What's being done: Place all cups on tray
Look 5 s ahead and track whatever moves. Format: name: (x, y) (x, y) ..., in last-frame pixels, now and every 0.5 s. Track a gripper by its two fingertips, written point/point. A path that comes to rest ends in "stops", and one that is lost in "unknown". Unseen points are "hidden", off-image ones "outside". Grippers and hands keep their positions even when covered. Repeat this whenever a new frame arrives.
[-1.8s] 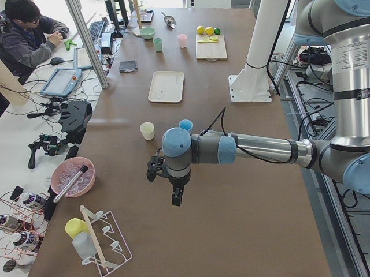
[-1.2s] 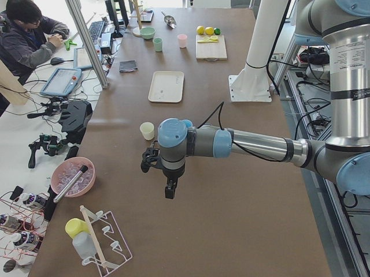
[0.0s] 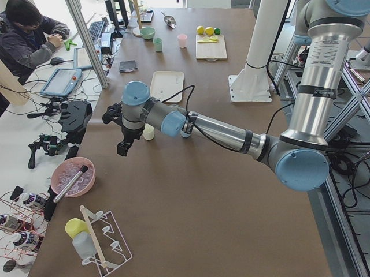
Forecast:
cream cup: (147, 131) hidden hidden hidden (148, 127) (149, 109) (151, 102) (153, 96) (155, 91) hidden hidden
robot's left gripper: (125, 155)/(137, 140) (129, 146)/(137, 132) (135, 140)/(142, 127) (142, 138)/(147, 129) (145, 132)/(145, 131) (148, 110)/(148, 109) (155, 97)/(155, 96) (154, 94)/(155, 92) (149, 91)/(153, 81) (135, 104)/(144, 94) (132, 114)/(141, 103)
robot's right gripper: (178, 5)/outside (173, 16)/(172, 11) (172, 23)/(172, 18) (172, 23)/(172, 18) (172, 23)/(172, 18) (172, 24)/(172, 19) (172, 25)/(172, 20) (173, 25)/(173, 20) (174, 25)/(174, 20) (180, 29)/(180, 24) (181, 37)/(181, 31)

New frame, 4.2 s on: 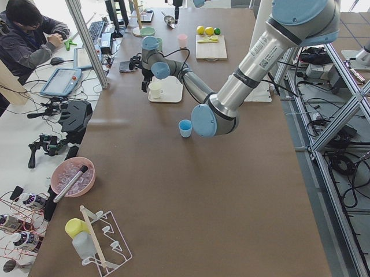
pink cup: (182, 41) (182, 41) (182, 41) (178, 44) (175, 46) (174, 58) (175, 71) stops
robot's left gripper: (144, 93)/(149, 83) (132, 111)/(142, 100) (132, 114)/(141, 103) (132, 114)/(141, 103) (132, 113)/(141, 103) (132, 114)/(141, 103) (132, 114)/(141, 103) (132, 114)/(141, 103) (134, 114)/(143, 103) (156, 122)/(162, 110) (178, 138)/(183, 125)
robot's right gripper: (177, 26)/(177, 21) (181, 32)/(181, 27) (181, 39)/(181, 34) (182, 41)/(182, 40) (178, 43)/(178, 42) (174, 57)/(174, 56) (177, 69)/(177, 69) (176, 71)/(177, 69) (169, 64)/(172, 58) (158, 43)/(160, 37) (157, 28)/(158, 22)

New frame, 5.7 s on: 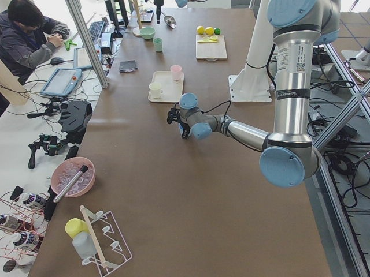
blue cup: (185, 128) (182, 112) (179, 96) (177, 91) (176, 90) (176, 91) (176, 92) (176, 92) (176, 92) hidden hidden
green cup: (158, 44) (158, 44) (158, 44) (158, 44) (158, 44) (158, 44) (158, 44) (158, 45) (158, 45) (155, 47) (155, 56)
robot's left gripper: (185, 139)/(189, 130) (182, 128)/(183, 128) (176, 102)/(176, 102) (174, 94)/(174, 93) (175, 95)/(175, 94) (165, 96)/(168, 87) (149, 107)/(155, 96) (146, 112)/(154, 100) (146, 112)/(154, 101) (143, 113)/(150, 102) (129, 125)/(139, 114)
robot's right gripper: (159, 26)/(159, 20) (159, 26)/(159, 20) (160, 26)/(161, 20) (158, 30)/(158, 24) (157, 30)/(158, 25) (158, 32)/(158, 26) (160, 37)/(160, 31) (159, 43)/(160, 37) (159, 45)/(160, 43) (156, 46)/(156, 46) (155, 56)/(155, 56)

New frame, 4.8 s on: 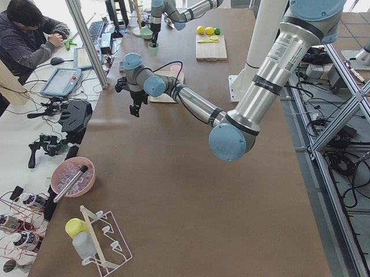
green cup: (153, 49) (157, 63) (159, 72) stops
robot's left gripper: (136, 118)/(144, 106) (126, 130)/(136, 118) (125, 131)/(136, 119) (123, 137)/(133, 124) (115, 162)/(128, 146) (144, 192)/(154, 172) (168, 208)/(175, 187) (173, 210)/(178, 189) stops
robot's right gripper: (155, 50)/(155, 50) (157, 64)/(157, 64) (160, 71)/(162, 69) (153, 61)/(157, 56) (154, 33)/(156, 27) (167, 12)/(167, 7) (182, 11)/(182, 6) (184, 9)/(185, 4) (186, 7)/(186, 1) stops

